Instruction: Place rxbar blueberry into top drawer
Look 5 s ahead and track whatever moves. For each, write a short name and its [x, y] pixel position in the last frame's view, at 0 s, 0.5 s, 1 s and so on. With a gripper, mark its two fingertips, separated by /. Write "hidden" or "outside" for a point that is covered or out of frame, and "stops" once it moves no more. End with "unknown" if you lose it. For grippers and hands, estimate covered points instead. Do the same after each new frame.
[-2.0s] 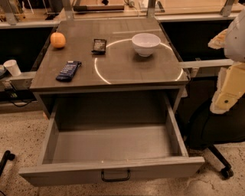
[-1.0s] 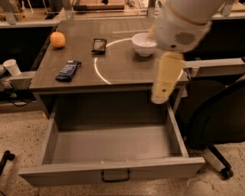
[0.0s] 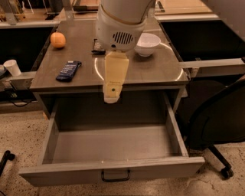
robot gripper: [111, 101]/[105, 38] [87, 87]/[78, 32] [63, 80]/[50, 27] [61, 81]/[52, 29] [55, 82]/[57, 35] [52, 82]/[59, 39] [56, 86]/[66, 49] [63, 85]/[74, 51] [63, 83]/[76, 51] [62, 82]/[74, 53] [60, 81]/[68, 58]

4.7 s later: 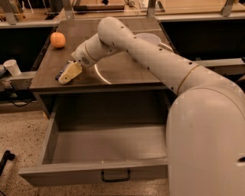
blue rxbar blueberry bar: [69, 71] [65, 72] [64, 73] [64, 75] [64, 77] [64, 88] [65, 90] [77, 102] [85, 109] [87, 113] [93, 120]
robot gripper: [61, 82]/[72, 55] [60, 80]/[66, 60] [60, 81]/[64, 63] [61, 83]/[63, 64] [61, 85]/[62, 65] [62, 98]/[60, 74] [63, 100]/[59, 75] [75, 111]/[72, 87] [82, 119]/[81, 95] [84, 123]/[84, 99] [90, 129]/[91, 106]

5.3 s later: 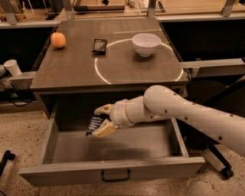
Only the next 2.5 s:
blue rxbar blueberry bar: [97, 125] [98, 130] [98, 134] [99, 136] stops
robot gripper: [93, 134]/[95, 112] [95, 139]/[96, 118] [95, 142]/[96, 122] [95, 144]/[96, 125] [95, 147]/[96, 127] [97, 155]/[101, 118]

